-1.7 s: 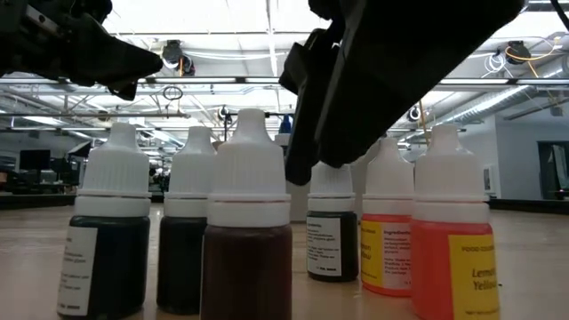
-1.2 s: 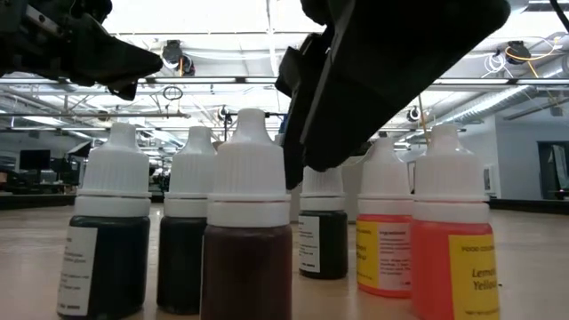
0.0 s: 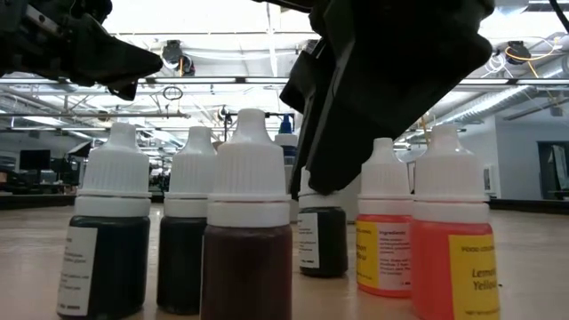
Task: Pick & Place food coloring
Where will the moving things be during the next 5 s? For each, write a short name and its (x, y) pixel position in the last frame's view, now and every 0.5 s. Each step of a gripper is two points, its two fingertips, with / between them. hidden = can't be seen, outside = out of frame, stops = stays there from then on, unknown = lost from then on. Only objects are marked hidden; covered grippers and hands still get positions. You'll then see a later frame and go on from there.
dark green food coloring bottle: (322, 212) (308, 22) (327, 110) (331, 147) hidden hidden hidden hidden hidden hidden hidden
robot's left gripper: (163, 61)/(160, 58) (163, 61)/(160, 58) (163, 61)/(160, 58) (163, 61)/(160, 58) (163, 61)/(160, 58) (163, 61)/(160, 58) (163, 61)/(160, 58) (163, 61)/(160, 58) (163, 61)/(160, 58) (152, 118)/(152, 118) (187, 162)/(187, 162)
robot's right gripper: (329, 175)/(320, 179) (309, 15)/(307, 19) (327, 106)/(327, 108) (333, 139)/(333, 139) (334, 166)/(334, 165) (334, 167)/(334, 167) (334, 168)/(334, 168) (335, 169)/(335, 168) (334, 167)/(335, 166) (346, 94)/(346, 94) (402, 131)/(402, 131)

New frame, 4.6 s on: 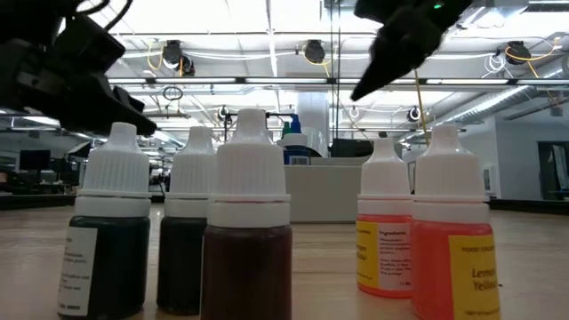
robot's left gripper: (156, 128)/(156, 127) (194, 167)/(193, 167) (216, 165)/(215, 165) (219, 164)/(219, 164) (221, 161)/(221, 161) (218, 167)/(218, 167) (216, 170)/(216, 170) (216, 170)/(216, 170) (215, 171)/(216, 170) (215, 169)/(215, 169) (214, 157)/(213, 157)
robot's right gripper: (360, 93)/(360, 93) (411, 145)/(411, 145) (401, 163)/(401, 163) (394, 186)/(394, 186) (389, 180)/(389, 180) (411, 196)/(411, 196) (415, 189)/(415, 189) (416, 185)/(416, 185) (405, 99)/(405, 99) (427, 70)/(427, 70) (444, 79)/(444, 79)

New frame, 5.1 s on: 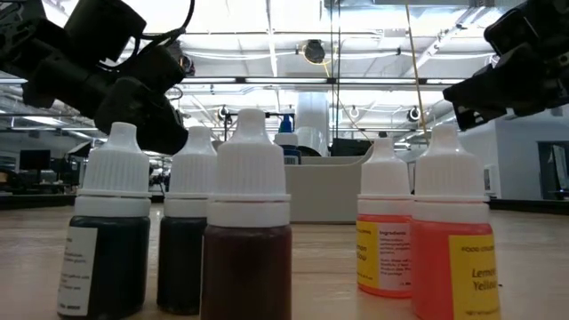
robot's left gripper: (214, 156)/(213, 156) (214, 159)/(214, 159) (207, 162)/(207, 161) (201, 164)/(201, 163) (177, 89)/(177, 89) outside outside outside outside outside outside
robot's right gripper: (444, 79)/(444, 79) (443, 79)/(443, 79) (433, 77)/(433, 77) (446, 55)/(446, 55) (407, 97)/(407, 97) (432, 83)/(432, 83) (434, 93)/(434, 93) stops

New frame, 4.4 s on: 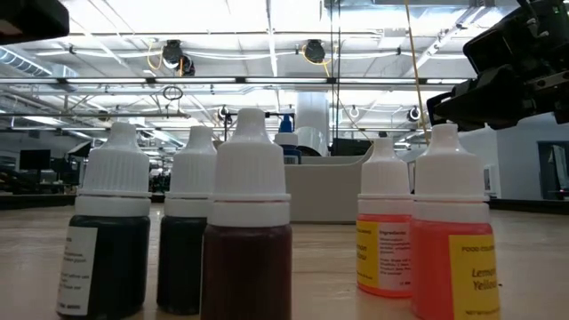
dark food coloring bottle: hidden hidden hidden hidden hidden hidden hidden hidden (317, 68) (334, 146) (341, 145)
robot's left gripper: outside outside outside outside outside outside outside (88, 20)/(64, 8) (323, 64)/(320, 63) (342, 138)/(339, 140) (349, 139)/(345, 141)

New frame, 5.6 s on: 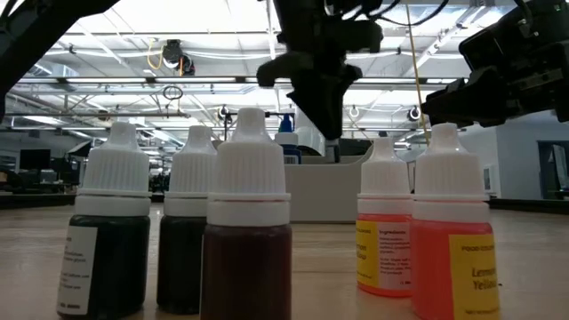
dark food coloring bottle: (332, 144) (334, 144) (328, 166) hidden hidden hidden hidden hidden hidden hidden hidden
robot's left gripper: (339, 140)/(335, 142) (341, 140)/(336, 141) (334, 166)/(328, 168) (329, 193)/(323, 195) (335, 181)/(321, 187) outside outside outside (154, 86)/(154, 85) stops
robot's right gripper: (421, 94)/(421, 94) (419, 89)/(419, 89) (419, 89)/(419, 89) (421, 95)/(421, 95) (421, 95)/(421, 95) (421, 95)/(421, 95) (421, 95)/(421, 95) (422, 89)/(422, 89) (416, 19)/(416, 19) outside outside

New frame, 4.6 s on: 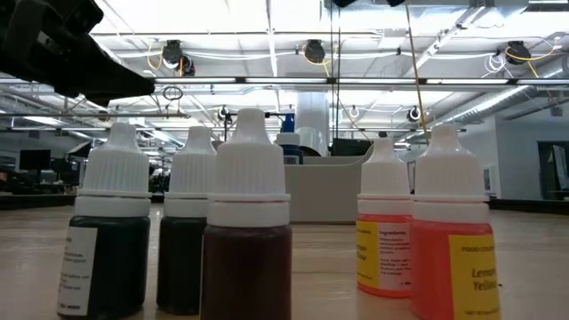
lemon yellow food coloring bottle: (452, 231) (452, 231) (452, 231) (452, 231) (452, 231) (452, 231) (452, 231) (452, 231) (463, 233) stops
robot's right gripper: (382, 2)/(381, 3) outside outside (378, 63)/(324, 69) (322, 15)/(279, 30) (400, 94)/(351, 103) (402, 103)/(349, 109) (410, 128)/(353, 129) (414, 155)/(356, 151) (403, 145)/(346, 142) (404, 145)/(347, 143)

